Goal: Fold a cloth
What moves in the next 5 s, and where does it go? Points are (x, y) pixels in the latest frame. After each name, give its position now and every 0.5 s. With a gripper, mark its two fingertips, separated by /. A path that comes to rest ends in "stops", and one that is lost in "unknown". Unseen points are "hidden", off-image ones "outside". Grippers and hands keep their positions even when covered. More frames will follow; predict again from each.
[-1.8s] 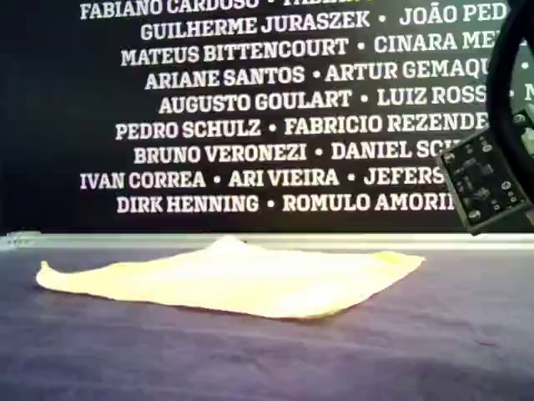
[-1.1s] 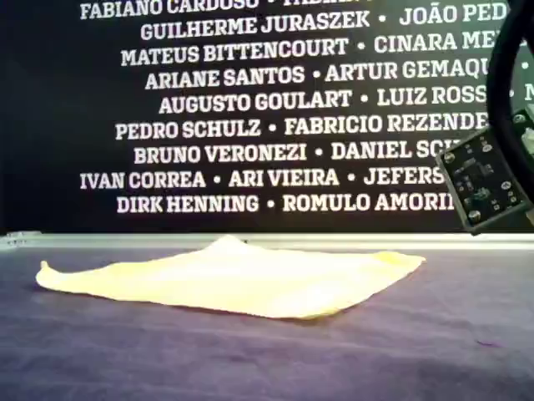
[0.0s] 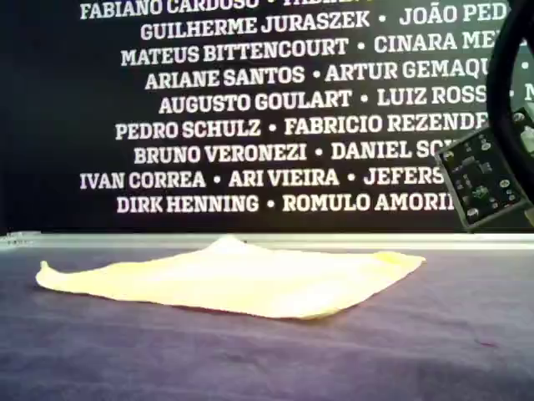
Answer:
left gripper: outside outside outside outside (22, 285)/(43, 261) (33, 288)/(52, 264) (44, 291)/(61, 268) (52, 291)/(69, 270) (55, 287)/(73, 267) (56, 287)/(67, 274) (58, 287)/(64, 278)
right gripper: outside (497, 174)/(494, 157) (451, 227)/(445, 204) (405, 281)/(396, 251) (364, 323)/(352, 289) (343, 322)/(332, 289) (323, 321)/(312, 290) (310, 320)/(300, 290) (310, 320)/(300, 290) (309, 320)/(302, 298) (309, 320)/(306, 305)

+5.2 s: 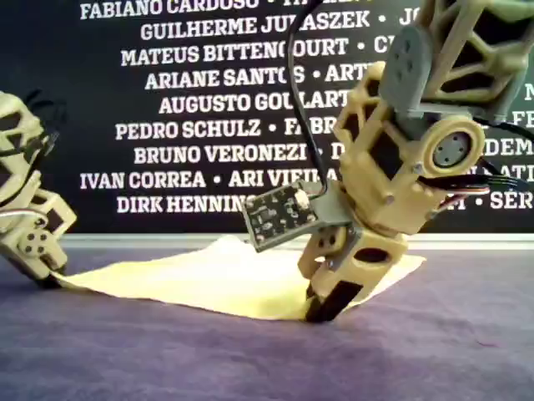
yellow cloth: (238, 279) (231, 282) (231, 277) (240, 264) (254, 258) (271, 257) (275, 254) (275, 255) (274, 257) (273, 258) (270, 256)
left gripper: (58, 287)/(63, 279) (35, 283)/(40, 272) (29, 259)/(35, 247) (40, 227)/(44, 217) (83, 227)/(88, 219) (143, 243)/(148, 238) (162, 238)/(166, 231) (166, 238)/(170, 230) (166, 238)/(170, 231) (164, 237)/(170, 227) (152, 231)/(167, 206)
right gripper: (309, 320)/(308, 307) (331, 307)/(329, 297) (369, 285)/(366, 276) (394, 251)/(389, 244) (403, 224)/(398, 219) (407, 233)/(403, 228) (406, 225)/(402, 220) (407, 226)/(403, 221) (408, 230)/(403, 225) (409, 225)/(404, 218) (410, 189)/(402, 174)

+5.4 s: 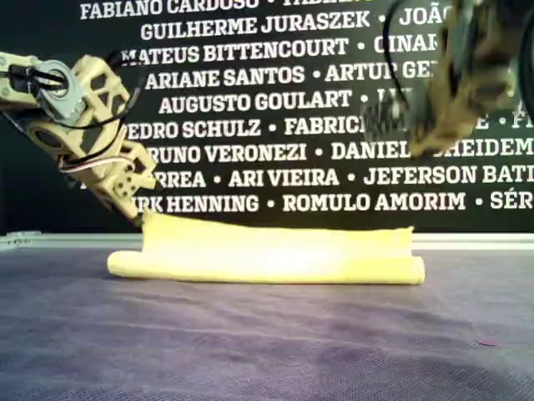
left gripper: (142, 226)/(165, 190) (138, 226)/(161, 188) (80, 158)/(107, 128) outside outside outside outside (100, 277)/(117, 231) (113, 277)/(130, 233) (130, 278)/(147, 236) (141, 278)/(158, 239)
right gripper: (411, 160)/(401, 139) (417, 124)/(408, 94) (441, 49)/(430, 18) outside outside (474, 182)/(457, 146) (453, 221)/(436, 183) (433, 260)/(416, 220) (418, 272)/(402, 232) (404, 278)/(391, 239) (395, 282)/(385, 245)

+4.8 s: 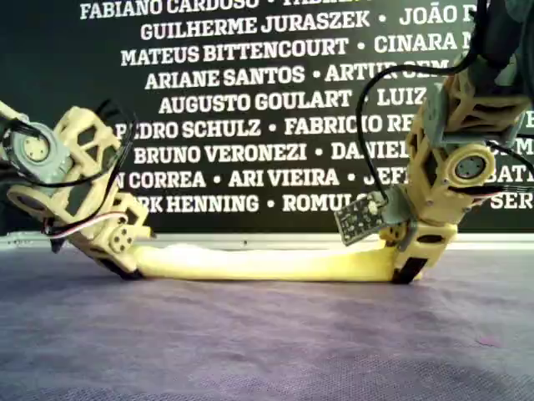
yellow cloth: (270, 262) (270, 262) (271, 263) (269, 258) (259, 261) (247, 266) (236, 277) (228, 297) (213, 298) (199, 300) (182, 298)
left gripper: (140, 278)/(157, 237) (143, 277)/(159, 241) (145, 277)/(150, 266) (127, 261)/(132, 252) (100, 264)/(105, 255) (71, 271)/(76, 262) (42, 282)/(47, 272) (15, 299)/(20, 288) outside outside outside
right gripper: (395, 282)/(385, 242) (395, 282)/(385, 248) (394, 282)/(391, 267) (395, 268)/(392, 257) (398, 266)/(395, 256) (402, 269)/(399, 259) (410, 282)/(406, 272) (424, 312)/(416, 301) (441, 300)/(423, 261) (442, 257)/(424, 206) (442, 266)/(424, 211)

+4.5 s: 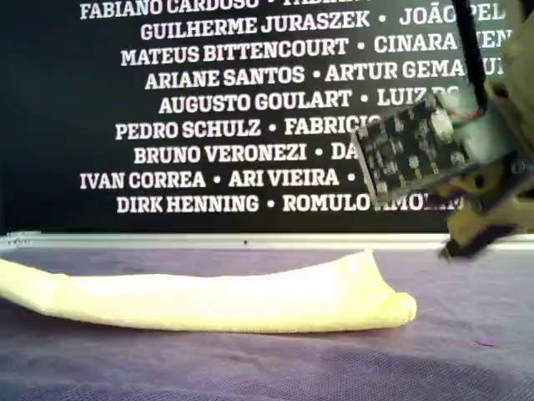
yellow cloth: (199, 300) (182, 298) (165, 297) (157, 304) (157, 304) (157, 304) (157, 304) (154, 301) (174, 300) (189, 298) (201, 297)
right gripper: (442, 257)/(424, 206) (442, 266)/(424, 211) (442, 275)/(424, 216) (434, 275)/(415, 217) (412, 297)/(380, 248) (399, 330)/(364, 281) (364, 351)/(331, 302) (335, 342)/(308, 301) (362, 330)/(351, 310) (354, 282)/(347, 270) (334, 224)/(328, 216)

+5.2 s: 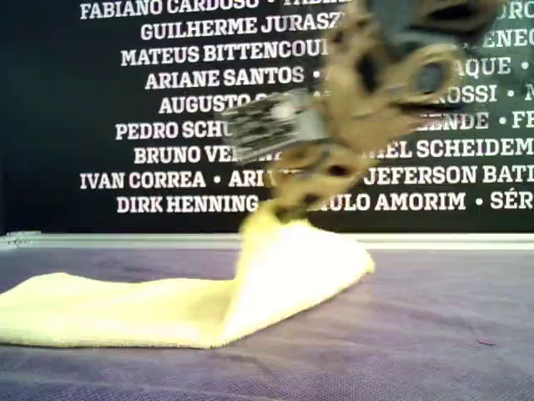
yellow cloth: (191, 295) (144, 287) (88, 294) (86, 298) (85, 302) stops
right gripper: (282, 221)/(276, 214) (121, 204)/(116, 196) (0, 240)/(0, 231) (40, 182)/(33, 165) (80, 124)/(67, 98) (244, 54)/(231, 22) outside outside outside outside outside

